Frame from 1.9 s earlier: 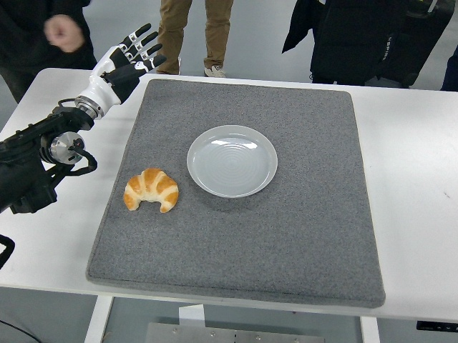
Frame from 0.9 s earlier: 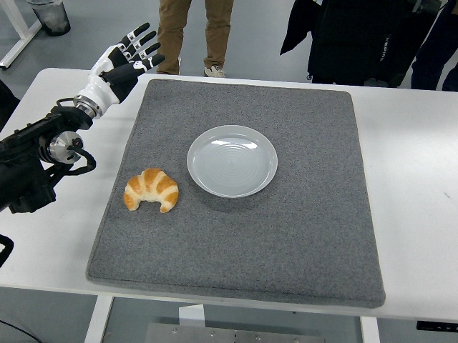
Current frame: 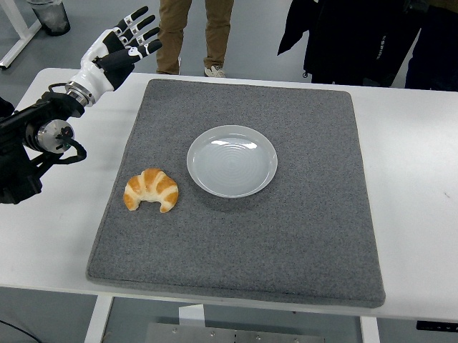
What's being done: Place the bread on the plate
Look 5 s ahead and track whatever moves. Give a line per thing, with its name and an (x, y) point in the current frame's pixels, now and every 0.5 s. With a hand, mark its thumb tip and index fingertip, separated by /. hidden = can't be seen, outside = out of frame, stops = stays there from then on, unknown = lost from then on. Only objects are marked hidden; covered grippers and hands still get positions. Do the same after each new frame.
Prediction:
croissant bread: (151, 189) (151, 189) (151, 189) (151, 189) (151, 189) (151, 189) (151, 189) (151, 189) (151, 189) (150, 159) (125, 111)
black and white robot hand: (161, 44)/(147, 8) (184, 35)/(179, 8) (181, 107)/(197, 55) (159, 157)/(187, 118) (145, 192)/(174, 150) (144, 198)/(172, 152) (149, 204)/(175, 156) (155, 209)/(179, 162) (157, 203)/(175, 178) (157, 170)/(173, 150) (134, 122)/(148, 101)

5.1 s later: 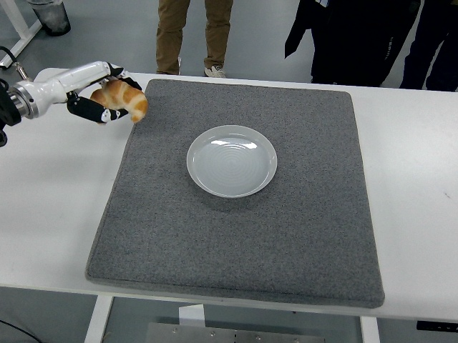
croissant bread: (119, 100) (168, 70) (218, 90) (228, 135) (229, 153) (227, 158) (225, 157) stops
black and white robot hand: (127, 111)/(141, 90) (176, 84)/(194, 62) (223, 103)/(245, 84) (233, 146)/(253, 129) (235, 163)/(254, 147) (233, 169)/(251, 151) (231, 167)/(248, 149) (229, 172)/(253, 137) (228, 153)/(254, 102) (224, 81)/(234, 19) (191, 41)/(184, 0)

